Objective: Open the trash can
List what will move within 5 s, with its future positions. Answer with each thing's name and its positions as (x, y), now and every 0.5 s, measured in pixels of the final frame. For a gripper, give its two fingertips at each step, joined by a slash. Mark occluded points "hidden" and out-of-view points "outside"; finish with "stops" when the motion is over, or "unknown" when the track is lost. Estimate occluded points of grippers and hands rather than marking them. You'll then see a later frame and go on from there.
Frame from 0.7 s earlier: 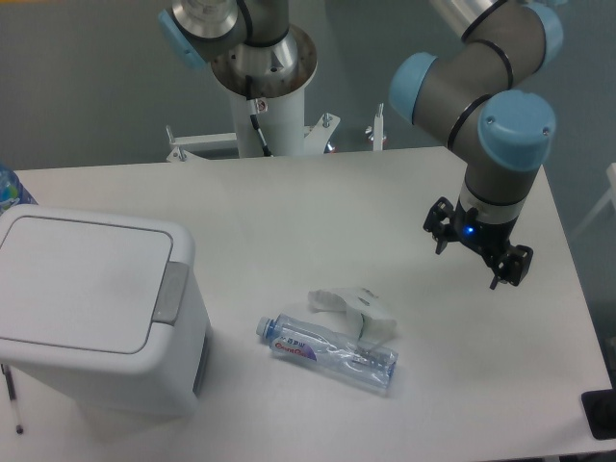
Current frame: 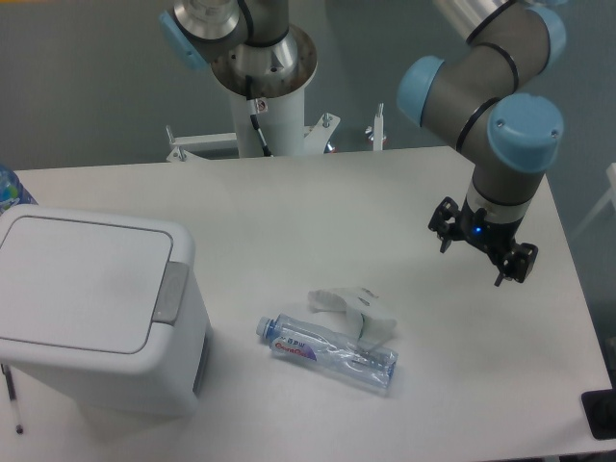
white trash can lid: (81, 283) (81, 283) (81, 283) (81, 283) (81, 283) (81, 283) (81, 283) (81, 283) (81, 283) (81, 283) (52, 265)
gripper: (494, 285)/(444, 254) (493, 272)/(438, 248) (472, 287)/(414, 265) (436, 305)/(371, 295) (356, 312)/(287, 300) (308, 320)/(236, 304) (271, 321)/(199, 304) (258, 309)/(187, 291) (257, 316)/(186, 299) stops

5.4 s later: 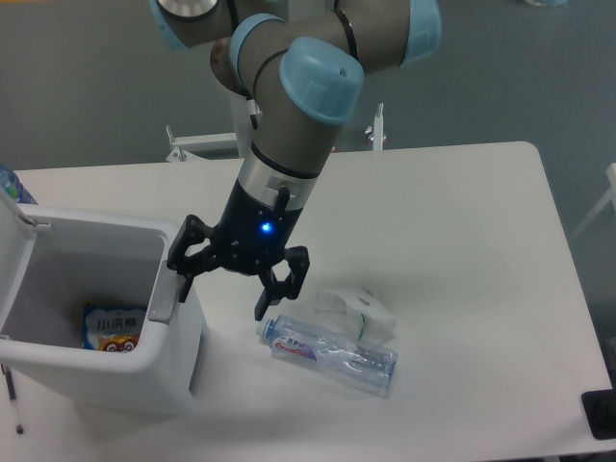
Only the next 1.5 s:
gripper: (254, 318)/(183, 301) (256, 319)/(184, 301) (336, 329)/(267, 322) (400, 328)/(338, 319)

